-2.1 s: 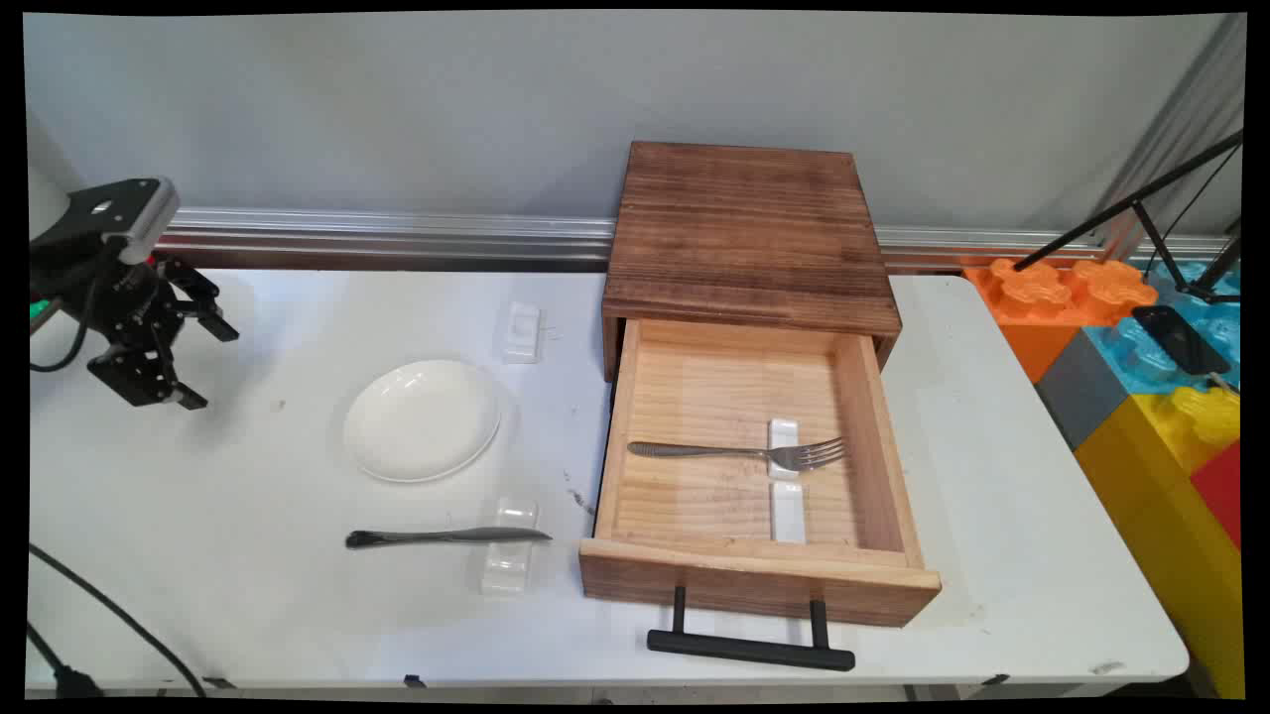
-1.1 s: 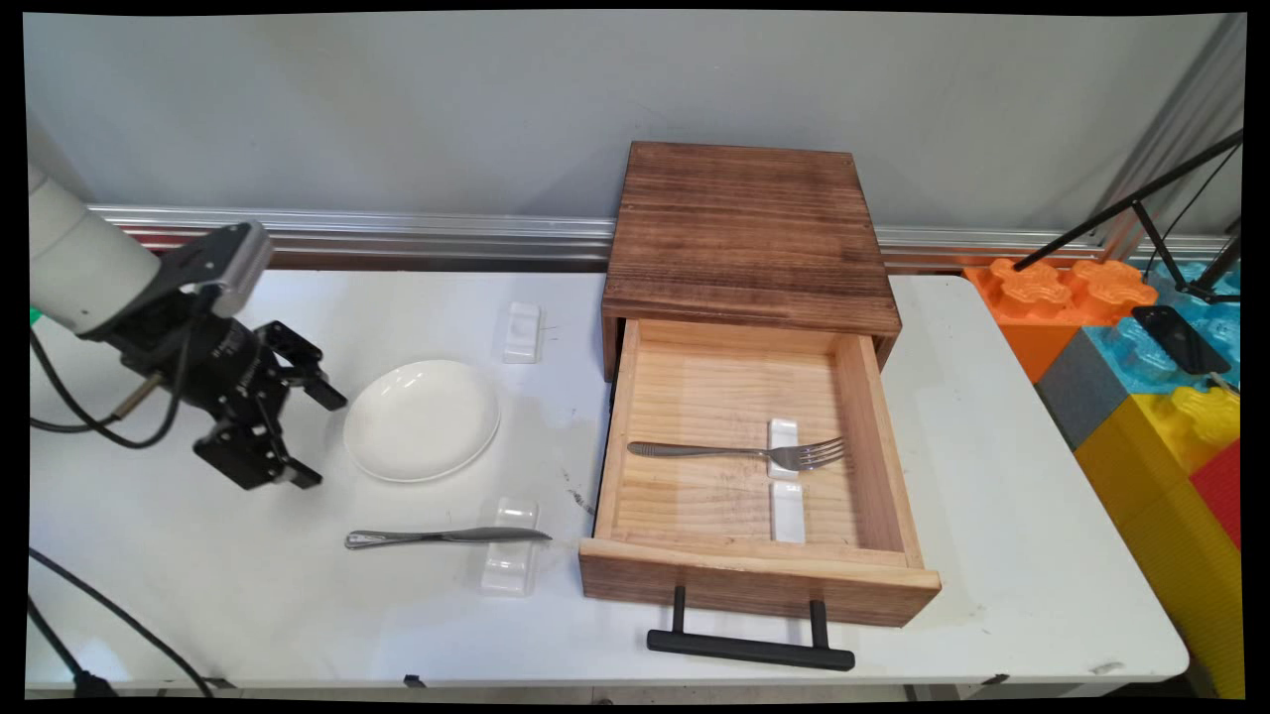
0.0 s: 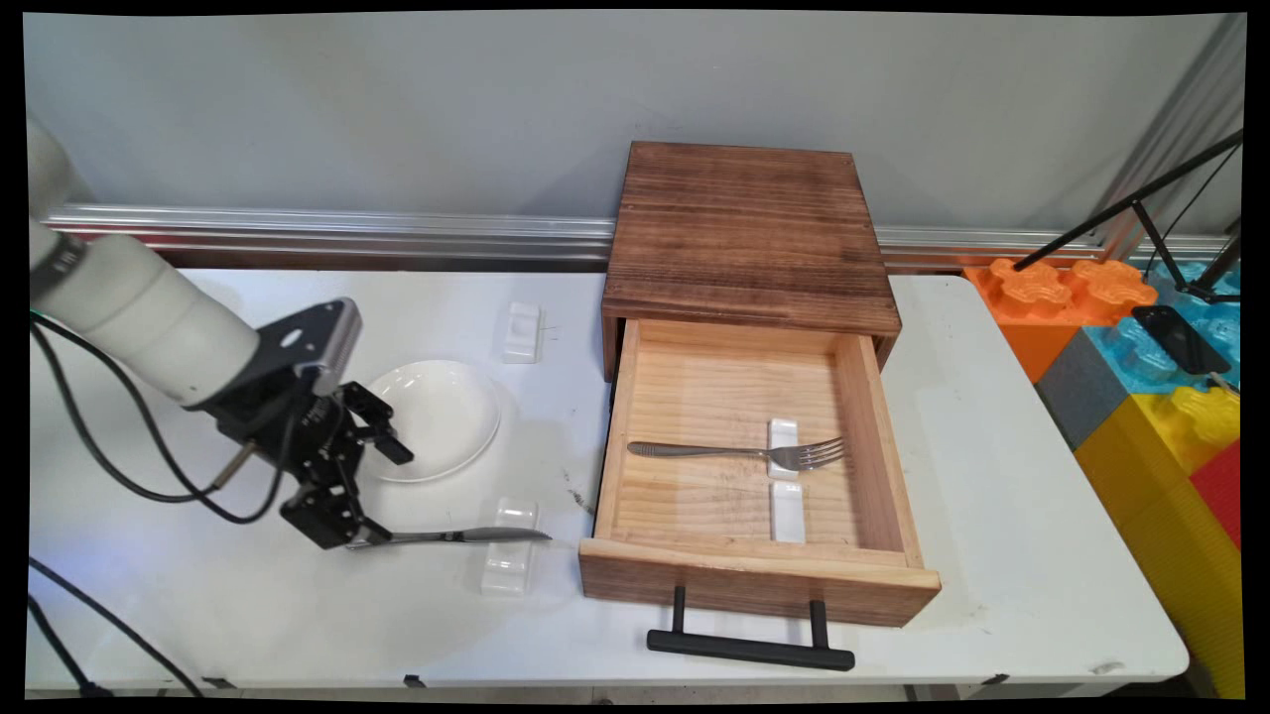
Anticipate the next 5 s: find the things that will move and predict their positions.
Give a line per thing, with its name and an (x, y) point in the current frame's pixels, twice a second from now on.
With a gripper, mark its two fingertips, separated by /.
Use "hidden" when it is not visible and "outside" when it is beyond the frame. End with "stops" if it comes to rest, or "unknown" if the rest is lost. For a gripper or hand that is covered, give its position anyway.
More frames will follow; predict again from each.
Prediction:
silver table knife: (448, 535) (448, 535) (448, 535) (448, 535) (450, 528) (446, 526) (433, 508) (403, 459) (389, 392) (430, 331) (512, 296)
black robot gripper: (409, 458)/(387, 537) (439, 475)/(420, 552) (456, 486)/(441, 561) (464, 493)/(450, 563) (466, 522)/(460, 540) (460, 524)/(454, 542) (448, 504)/(442, 522) (421, 457)/(413, 475) (405, 388)/(399, 408) (446, 327)/(438, 349) (524, 294)/(517, 315)

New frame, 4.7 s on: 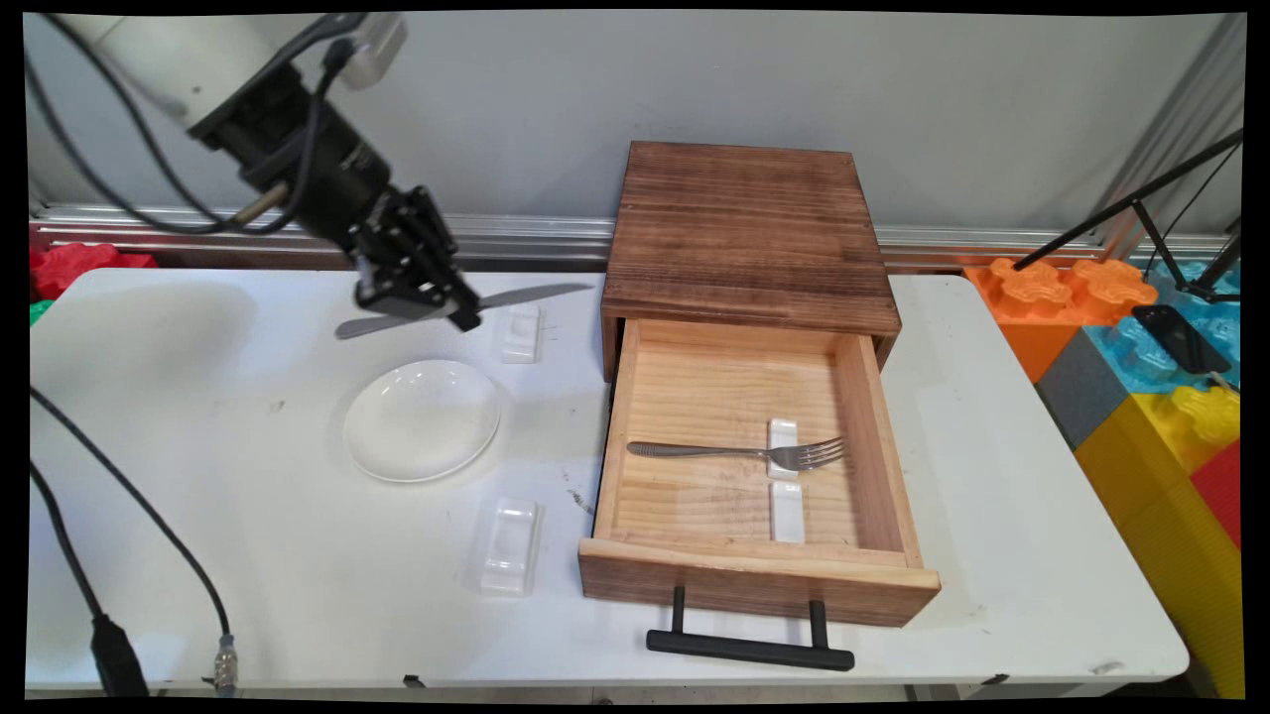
silver table knife: (462, 307) (555, 285) (631, 294) (696, 316) (738, 366) (757, 412) (765, 446) (768, 471) (766, 490) (765, 503) (763, 513)
black robot gripper: (478, 303)/(470, 325) (564, 285)/(558, 307) (637, 294)/(633, 315) (700, 316)/(696, 338) (742, 366)/(739, 386) (764, 411)/(762, 430) (771, 445)/(770, 463) (770, 471)/(770, 488) (766, 490)/(766, 506) (765, 503)/(765, 518) (762, 505)/(763, 527)

